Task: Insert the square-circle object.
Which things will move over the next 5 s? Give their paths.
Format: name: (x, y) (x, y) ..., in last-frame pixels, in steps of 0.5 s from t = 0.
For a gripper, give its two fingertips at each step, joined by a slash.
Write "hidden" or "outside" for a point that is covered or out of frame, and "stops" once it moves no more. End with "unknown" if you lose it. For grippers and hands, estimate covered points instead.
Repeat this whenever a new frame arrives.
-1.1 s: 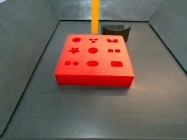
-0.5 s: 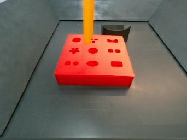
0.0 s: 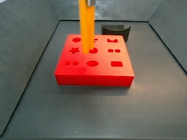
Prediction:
yellow two-pronged square-circle peg: (87, 23) (84, 26) (81, 30) (76, 32) (72, 34) (70, 37) (70, 36) (69, 38) (68, 40) (68, 44) (70, 53)
gripper: (94, 5)/(80, 2) (87, 15)/(79, 10) (81, 19)/(79, 13) (73, 21)/(77, 15) (69, 23)/(73, 18) (67, 27)/(70, 21) (67, 27)/(70, 21) (63, 29)/(66, 22) (65, 32)/(68, 26) (65, 37)/(68, 30) (69, 46)/(71, 40)

